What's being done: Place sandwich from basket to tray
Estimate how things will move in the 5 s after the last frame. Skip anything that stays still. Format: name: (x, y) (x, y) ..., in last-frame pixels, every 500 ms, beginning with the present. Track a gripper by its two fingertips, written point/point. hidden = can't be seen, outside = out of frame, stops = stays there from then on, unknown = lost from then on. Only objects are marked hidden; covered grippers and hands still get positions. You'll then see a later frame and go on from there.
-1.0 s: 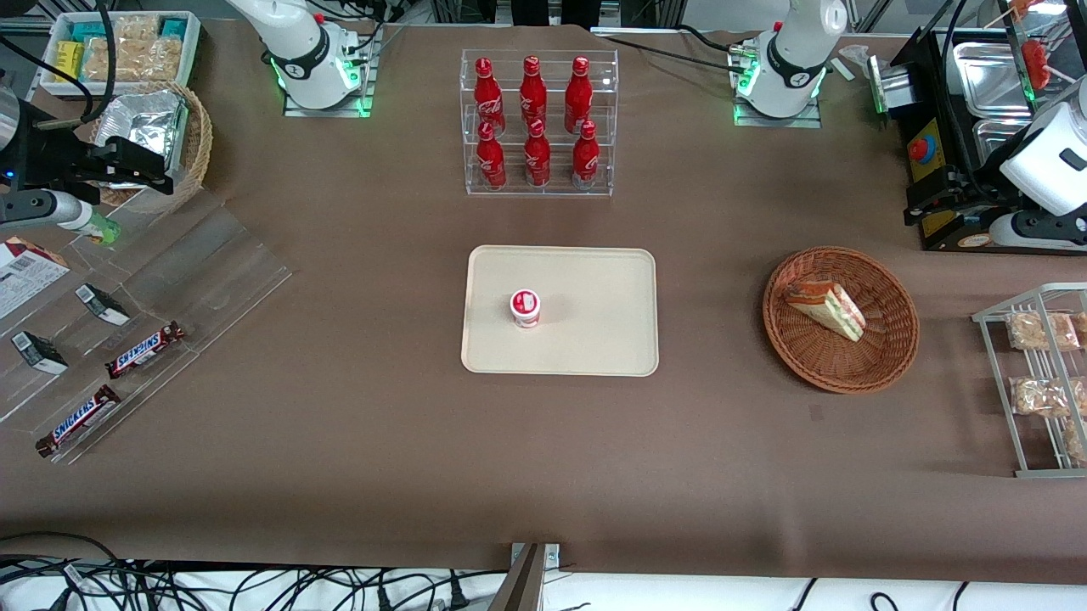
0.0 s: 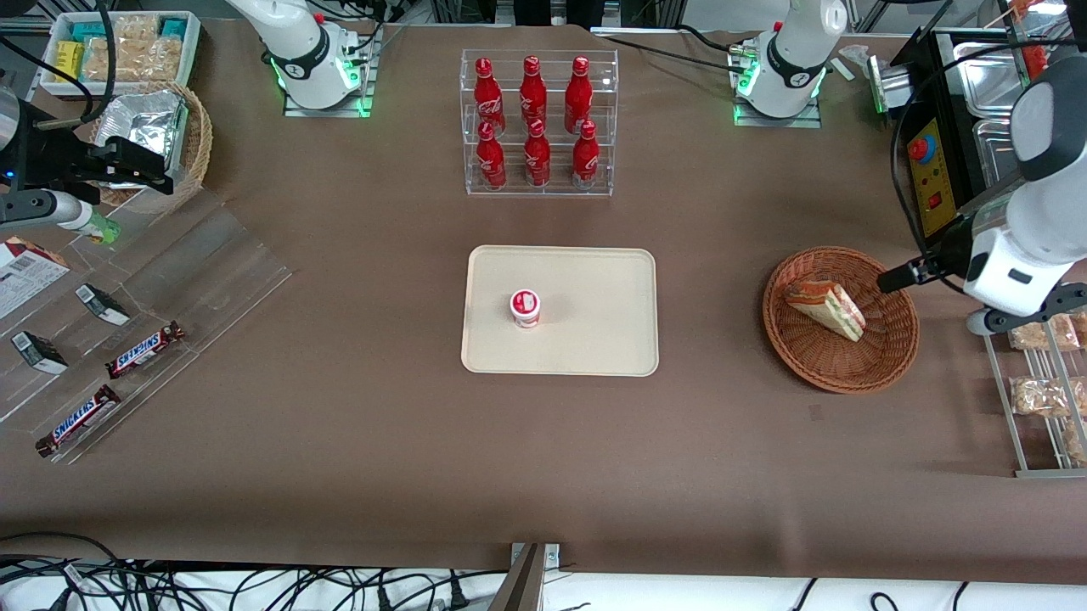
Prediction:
wrapped triangular sandwich: (827, 309) (827, 309) (827, 309) (827, 309) (827, 309) (849, 307) (871, 305) (884, 301) (866, 289) (786, 271) (688, 286)
gripper: (883, 287)/(938, 267) (862, 316)/(901, 282) (838, 321)/(869, 286) (818, 322)/(846, 288) (816, 318)/(840, 291) (825, 313)/(835, 302) (860, 303)/(868, 296) (890, 295)/(900, 289) (891, 280)/(903, 278) (779, 258)/(791, 260) (685, 266)/(696, 267)

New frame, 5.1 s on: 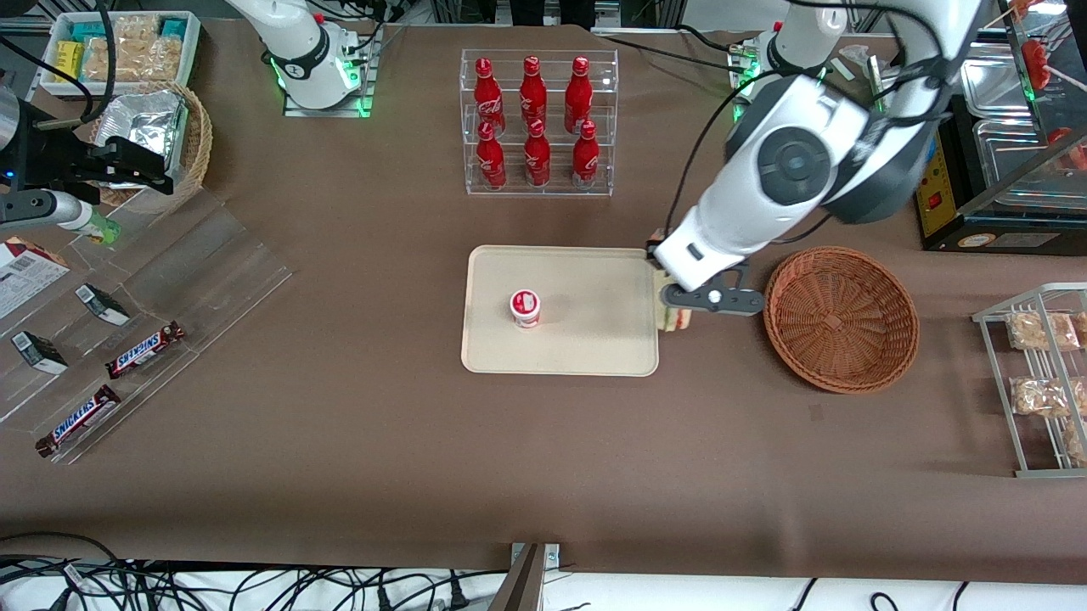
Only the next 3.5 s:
wrapped triangular sandwich: (671, 290) (621, 305) (613, 308) stops
gripper: (668, 272)/(679, 273) (615, 293)/(625, 293) (608, 297)/(617, 298) (598, 297)/(623, 299) (620, 320)/(671, 313) (729, 316)/(785, 294) (822, 285)/(882, 269) (901, 245)/(967, 240)

